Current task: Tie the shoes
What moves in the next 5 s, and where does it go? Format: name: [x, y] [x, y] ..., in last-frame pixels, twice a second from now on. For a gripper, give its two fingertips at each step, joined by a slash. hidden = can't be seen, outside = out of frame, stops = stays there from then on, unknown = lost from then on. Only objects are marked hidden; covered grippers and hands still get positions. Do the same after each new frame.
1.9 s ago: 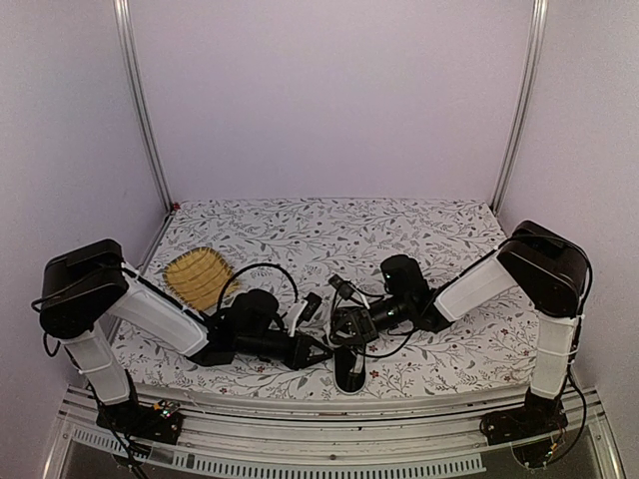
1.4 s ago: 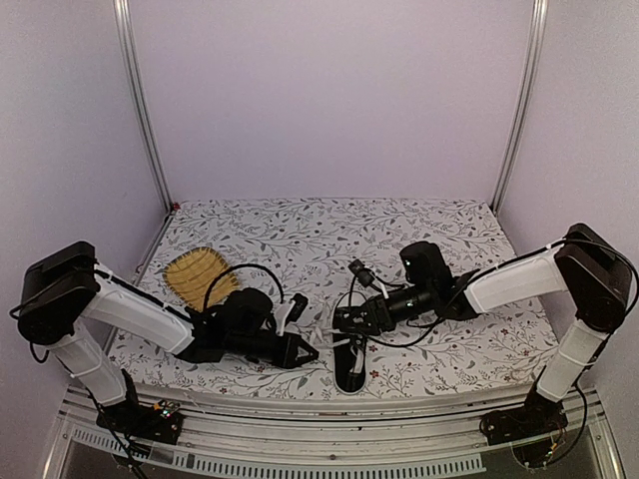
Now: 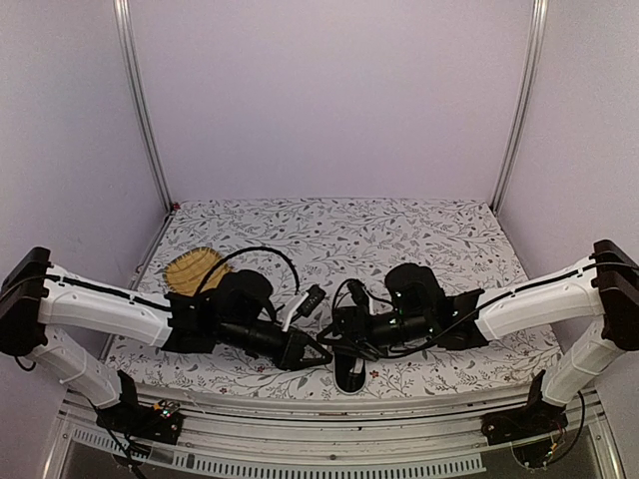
robot's left gripper: [331, 361]/[331, 361] [334, 361]/[334, 361] [309, 342]/[322, 349] [310, 324]/[321, 340] [327, 318]/[337, 336] [329, 320]/[329, 320] [308, 302]/[308, 302] [334, 291]/[334, 291] [341, 295]/[341, 295] [344, 294]/[344, 294] [308, 295]/[331, 313]
robot's right gripper: [317, 340]/[332, 349] [316, 343]/[317, 344] [343, 338]/[344, 339] [355, 335]/[356, 335] [358, 333]/[359, 334] [405, 315]/[406, 316] [424, 322]/[425, 322] [287, 364]/[302, 348] [349, 288]/[369, 283] [333, 300]/[343, 295] [351, 296]/[352, 296]

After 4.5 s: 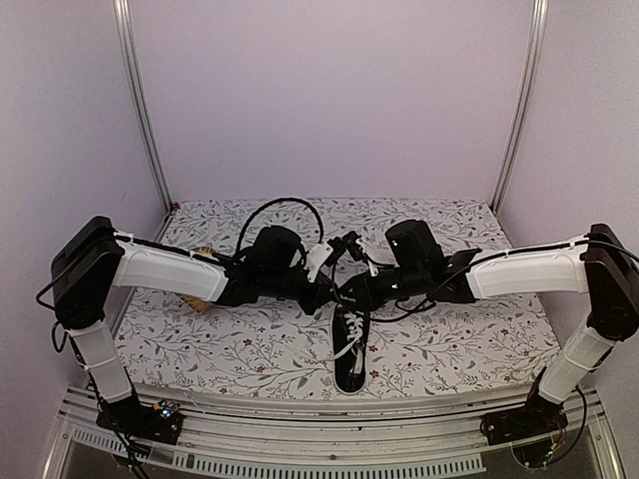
black sneaker with white laces: [350, 343] [350, 343] [350, 343] [350, 344] [347, 347] [345, 348] [345, 348] [346, 349] [342, 351] [337, 355] [342, 362]
robot's left gripper: [343, 294]/[343, 294] [311, 296]/[332, 314] [344, 329]/[358, 340] [349, 337]/[349, 337] [335, 336]/[335, 336] [330, 342]/[335, 345] [321, 350]/[331, 358] [328, 349]/[331, 351] [321, 350]/[321, 350] [314, 348]/[314, 348] [324, 362]/[328, 364]
robot's right gripper: [333, 298]/[341, 294] [352, 296]/[353, 296] [357, 297]/[358, 296] [363, 297]/[365, 297] [402, 320]/[404, 321] [410, 330]/[413, 331] [386, 319]/[402, 320] [377, 323]/[387, 323] [389, 315]/[391, 315] [412, 324]/[413, 324] [415, 330]/[416, 331]

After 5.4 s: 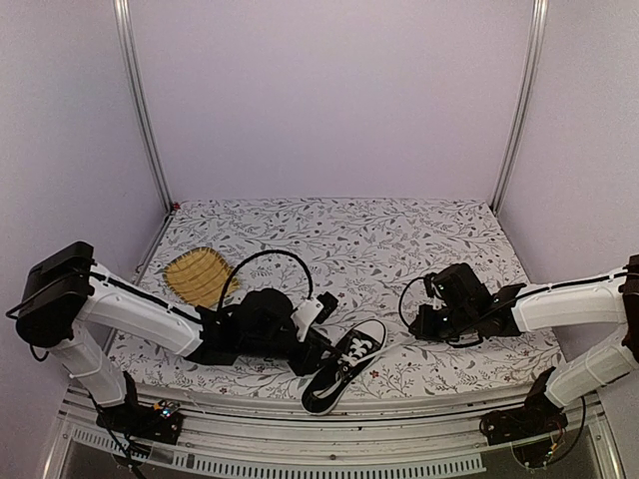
robot's left gripper: [331, 347]/[340, 357] [330, 354]/[336, 362] [327, 352]/[327, 352] [315, 353]/[315, 353] [306, 363]/[306, 363] [312, 367]/[319, 373] [333, 351]/[343, 363] [333, 358]/[333, 359] [338, 354]/[338, 354] [345, 358]/[345, 358] [351, 364]/[351, 364]
robot's right gripper: [411, 328]/[412, 328] [410, 328]/[411, 328] [417, 328]/[418, 328] [428, 326]/[430, 326] [435, 339]/[436, 339] [432, 329]/[433, 329] [429, 325]/[430, 326] [425, 323]/[427, 323] [363, 272]/[364, 272] [331, 286]/[352, 288] [356, 331]/[371, 326]

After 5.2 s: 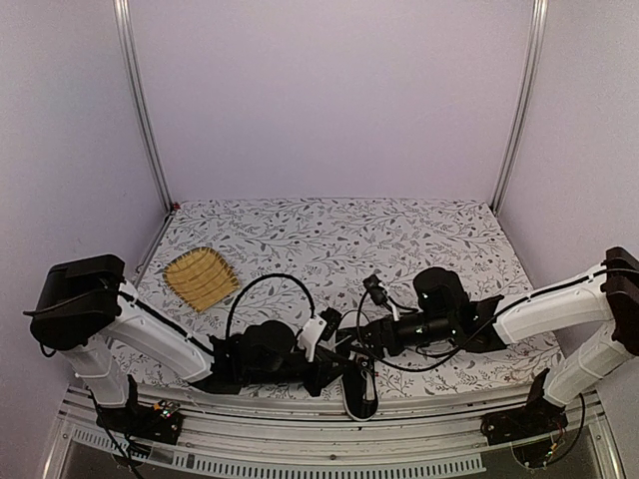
robot's left gripper: [352, 365]/[352, 365] [351, 364]/[351, 364] [347, 363]/[347, 363] [348, 362]/[348, 362] [336, 356]/[349, 366] [321, 346]/[331, 352] [316, 348]/[326, 356] [316, 348]/[316, 348] [334, 367]/[334, 367] [389, 358]/[389, 358] [373, 377]/[384, 375]
robot's right gripper: [344, 345]/[357, 339] [340, 353]/[346, 349] [344, 357]/[352, 352] [346, 355]/[347, 354] [357, 342]/[357, 342] [361, 341]/[361, 341] [361, 341]/[361, 341] [361, 341]/[362, 340] [355, 334]/[356, 334] stops

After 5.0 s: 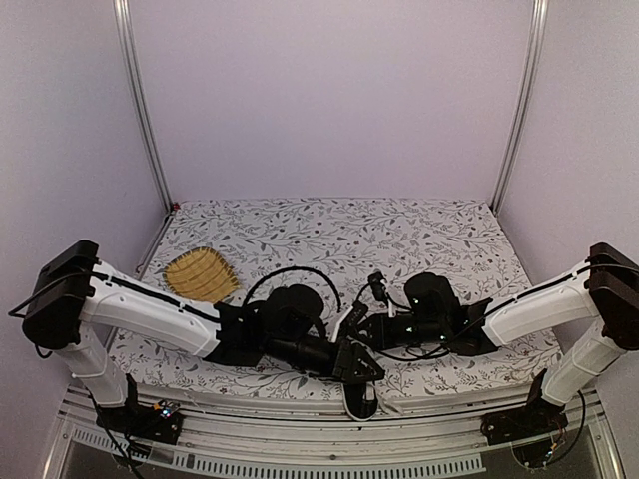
robot's left gripper: [371, 378]/[383, 377] [324, 349]/[336, 352] [357, 329]/[376, 338] [370, 343]/[391, 357] [370, 353]/[370, 353] [361, 350]/[361, 350] [360, 350]/[360, 350] [355, 350]/[355, 350] stops
robot's right gripper: [350, 333]/[351, 333] [349, 331]/[350, 331] [367, 312]/[379, 313] [400, 330]/[421, 331] [396, 352]/[416, 350] [385, 406]/[402, 395] [383, 420]/[397, 409] [392, 403]/[394, 402] [399, 307]/[400, 307] [387, 341]/[405, 340] [387, 366]/[400, 358]

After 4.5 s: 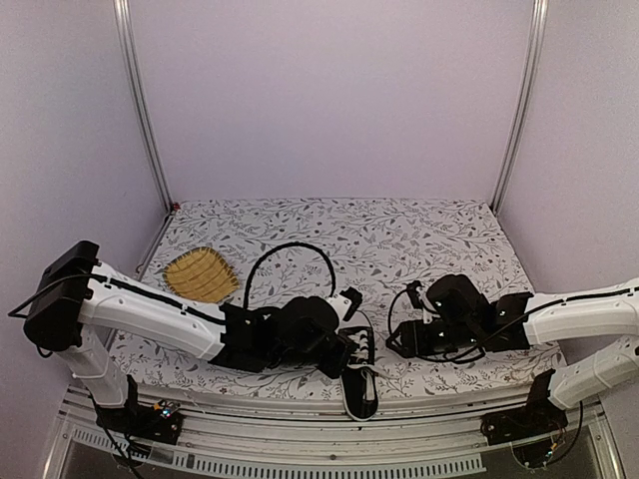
robot's left gripper: [355, 348]/[355, 348] [354, 348]/[354, 348] [354, 349]/[354, 349] [352, 349]/[352, 349] [354, 352]/[356, 353] [343, 372]/[353, 379] [331, 346]/[345, 353] [336, 348]/[348, 355] [339, 350]/[348, 356] [346, 351]/[346, 351] [348, 348]/[348, 348]
robot's right gripper: [387, 342]/[407, 341] [386, 367]/[398, 360] [380, 378]/[387, 372] [370, 356]/[371, 355] [363, 374]/[364, 374] [366, 370]/[367, 369] [368, 372]/[369, 371] [368, 372]/[369, 371] [368, 372]/[369, 371] [371, 367]/[372, 367] [362, 357]/[363, 357]

